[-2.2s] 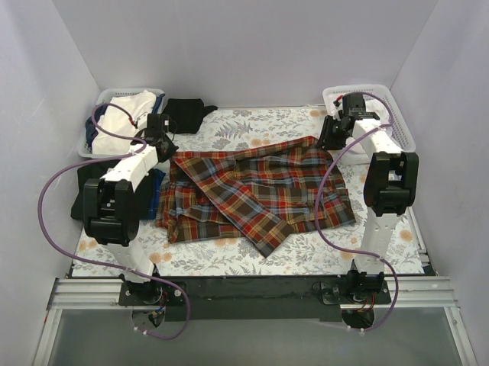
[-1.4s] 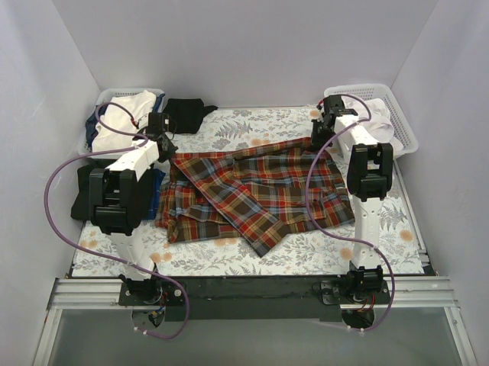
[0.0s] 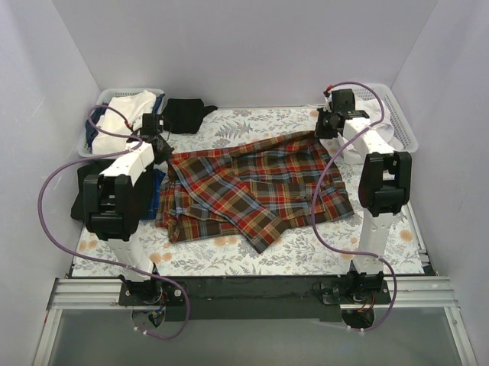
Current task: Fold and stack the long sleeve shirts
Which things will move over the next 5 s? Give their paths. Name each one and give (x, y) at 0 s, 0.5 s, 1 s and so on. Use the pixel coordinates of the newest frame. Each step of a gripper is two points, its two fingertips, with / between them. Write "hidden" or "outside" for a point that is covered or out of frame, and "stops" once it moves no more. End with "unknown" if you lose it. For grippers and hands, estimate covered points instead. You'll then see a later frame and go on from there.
plaid long sleeve shirt: (254, 191) (254, 196) (254, 198) (254, 198) (254, 198) (254, 198) (254, 198) (254, 198) (254, 199) (254, 201) (254, 203)
robot's left gripper: (165, 158)/(166, 157) (166, 181)/(167, 180) (162, 192)/(170, 186) (158, 184)/(168, 176) (172, 176)/(180, 168) (181, 183)/(191, 176) (183, 183)/(193, 175) (183, 183)/(193, 176) (181, 183)/(193, 174) (177, 176)/(191, 166) (176, 172)/(190, 162)
robot's right gripper: (314, 136)/(314, 136) (322, 159)/(322, 159) (323, 179)/(330, 180) (318, 164)/(323, 166) (309, 171)/(313, 172) (309, 161)/(316, 162) (269, 217)/(279, 211) (270, 235)/(278, 229) (279, 236)/(279, 236) (300, 228)/(300, 228) (312, 236)/(312, 236)

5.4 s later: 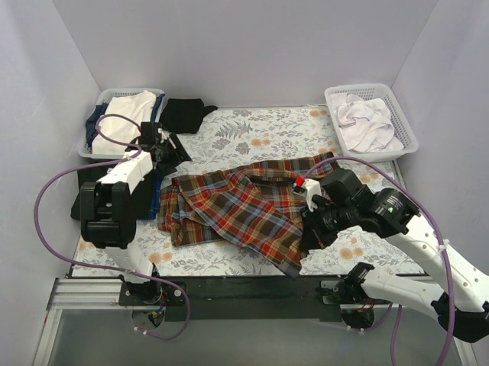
robot's left gripper: (177, 169)/(191, 159) (181, 191)/(194, 183) (187, 203)/(197, 196) (193, 202)/(194, 201) (190, 205)/(191, 205) (182, 210)/(191, 205) (186, 203)/(189, 201) (186, 205)/(187, 204) (185, 207)/(186, 207) (182, 197)/(184, 196) (182, 191)/(185, 190)
robot's right gripper: (299, 247)/(299, 247) (282, 222)/(282, 222) (281, 218)/(281, 218) (283, 212)/(283, 212) (287, 173)/(287, 173) (285, 165)/(285, 165) (289, 162)/(289, 162) (304, 152)/(304, 152) (296, 153)/(296, 153) (297, 163)/(297, 163) (295, 163)/(308, 162)

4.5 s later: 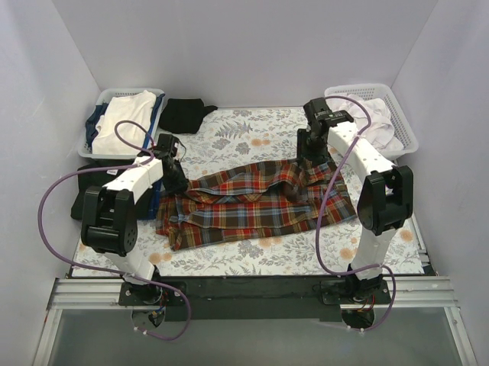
robot's left gripper: (182, 192)/(185, 191) (182, 192)/(186, 190) (183, 192)/(187, 190) (184, 192)/(186, 191) (183, 189)/(184, 189) (182, 188)/(183, 188) (182, 179)/(184, 178) (184, 183)/(186, 182) (180, 187)/(186, 185) (170, 190)/(189, 183) (165, 183)/(186, 175)
robot's right gripper: (298, 165)/(311, 166) (289, 182)/(303, 179) (291, 187)/(304, 182) (295, 185)/(295, 185) (310, 174)/(310, 174) (301, 185)/(301, 185) (293, 207)/(293, 207) (303, 185)/(307, 185) (315, 154)/(324, 154) (295, 180)/(303, 180) (317, 188)/(324, 189)

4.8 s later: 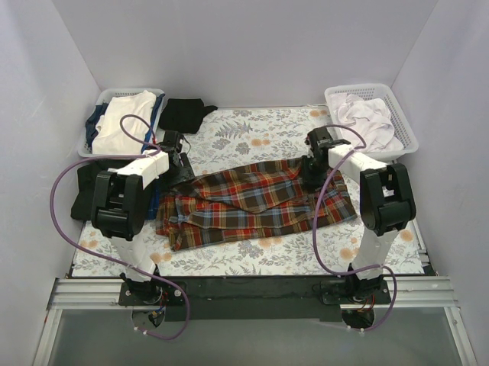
plaid long sleeve shirt: (258, 202) (262, 201) (264, 201) (269, 192) (282, 194) (285, 209) (285, 209) (285, 209) (282, 205) (270, 193) (258, 181)
robot's left gripper: (168, 190)/(187, 183) (171, 174)/(192, 165) (193, 210)/(213, 201) (202, 186)/(223, 179) (227, 155)/(245, 149) (249, 142)/(264, 135) (252, 140)/(269, 135) (271, 172)/(289, 170) (279, 163)/(298, 160) (258, 145)/(276, 139) (222, 159)/(244, 154)
robot's right gripper: (304, 188)/(311, 188) (319, 188)/(325, 189) (316, 175)/(322, 177) (316, 197)/(322, 198) (305, 227)/(311, 228) (253, 211)/(259, 209) (296, 186)/(302, 185) (304, 212)/(309, 212) (304, 227)/(308, 227) (278, 205)/(282, 205) (272, 185)/(276, 185)

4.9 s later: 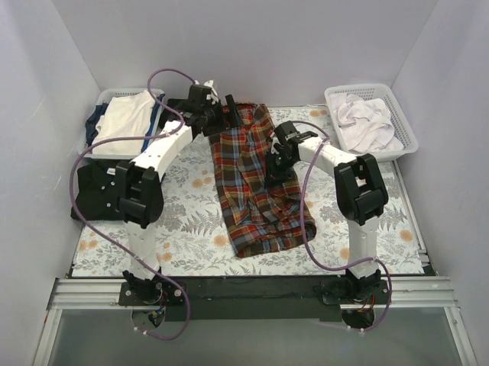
plaid long sleeve shirt: (258, 181) (258, 181) (261, 190) (259, 193) (259, 194) (259, 194) (259, 194) (259, 194) (258, 198) (256, 196) (255, 179)
robot's left gripper: (223, 132)/(245, 125) (217, 205)/(239, 199) (221, 216)/(245, 214) (210, 219)/(235, 217) (204, 240)/(229, 233) (216, 236)/(237, 227) (219, 239)/(236, 231) (226, 247)/(232, 243) (223, 251)/(224, 250) (221, 237)/(223, 236) (223, 201)/(224, 201)
robot's right gripper: (266, 186)/(269, 186) (286, 213)/(290, 213) (285, 234)/(289, 233) (280, 233)/(287, 232) (291, 234)/(311, 233) (287, 235)/(302, 238) (291, 240)/(297, 241) (293, 243)/(293, 243) (295, 243)/(295, 243) (290, 235)/(290, 235) (285, 199)/(285, 199)

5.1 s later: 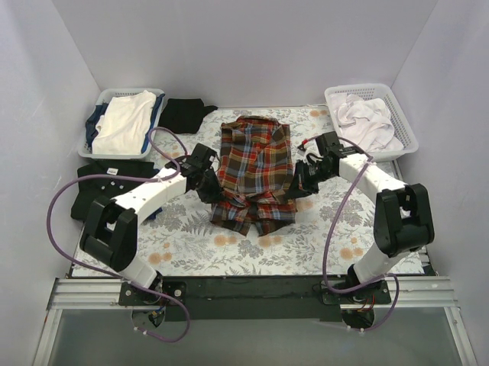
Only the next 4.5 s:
plaid long sleeve shirt: (254, 175) (254, 161) (254, 161) (254, 161) (254, 158) stops
robot's left gripper: (222, 200)/(224, 200) (218, 175)/(232, 166) (198, 171)/(217, 159) (201, 206)/(221, 200) (211, 188)/(230, 184) (217, 158)/(238, 154) (230, 138)/(249, 132) (189, 140)/(208, 130) (206, 184)/(223, 176) (214, 183)/(217, 182)
robot's right gripper: (285, 198)/(285, 198) (279, 180)/(283, 182) (294, 168)/(303, 172) (278, 208)/(287, 207) (273, 194)/(282, 193) (272, 157)/(282, 156) (292, 136)/(300, 137) (285, 181)/(299, 182) (276, 195)/(290, 198) (275, 195)/(279, 196)

